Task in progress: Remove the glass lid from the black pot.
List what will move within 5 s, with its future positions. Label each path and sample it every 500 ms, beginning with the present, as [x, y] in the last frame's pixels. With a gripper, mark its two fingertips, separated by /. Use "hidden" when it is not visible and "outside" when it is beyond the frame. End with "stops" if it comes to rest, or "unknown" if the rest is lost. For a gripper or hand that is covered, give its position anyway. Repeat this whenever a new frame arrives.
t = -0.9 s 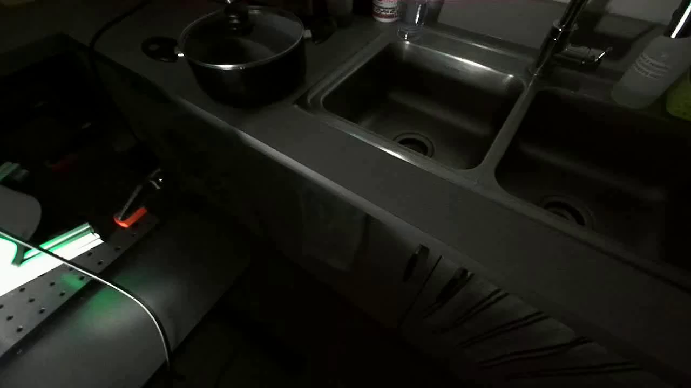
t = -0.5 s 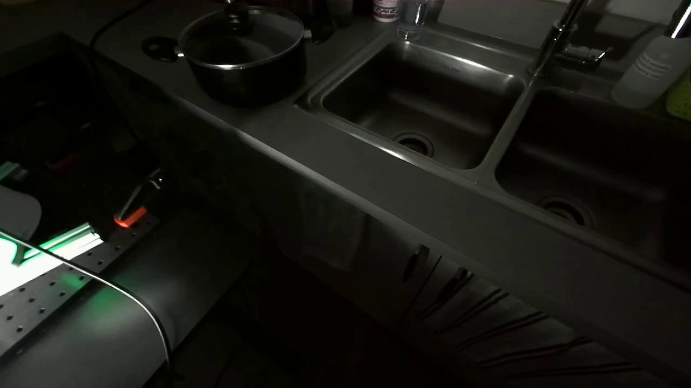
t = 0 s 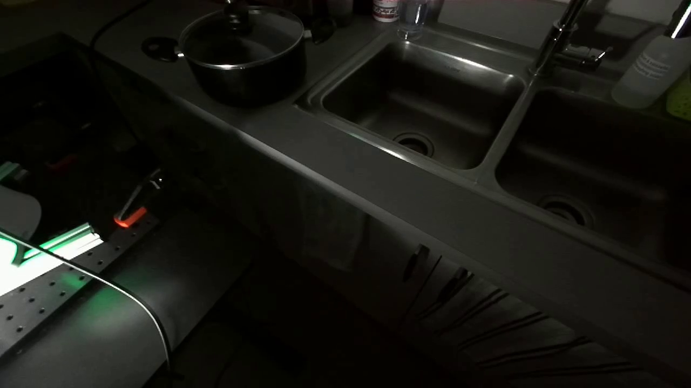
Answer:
glass pot lid: [241, 36] [241, 36] [241, 36] [241, 36] [241, 36] [241, 36] [242, 36] [244, 33] [236, 20] [209, 3] [187, 0]

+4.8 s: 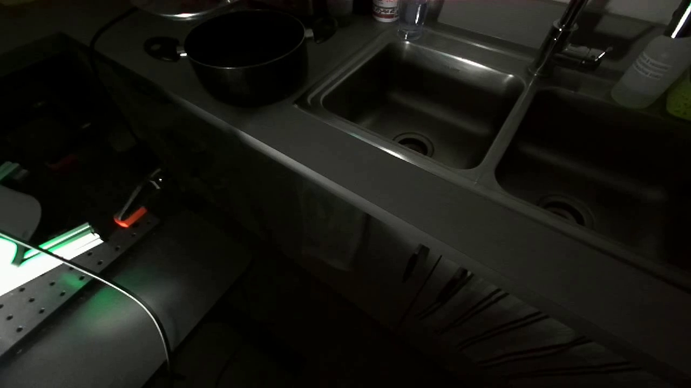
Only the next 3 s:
glass pot lid: [187, 0] hidden hidden [194, 24] [196, 28] [199, 36] [199, 36]
robot gripper: outside outside outside [187, 10]/[184, 1] [191, 16]/[184, 5] [198, 25]/[185, 11] [198, 26]/[181, 9]

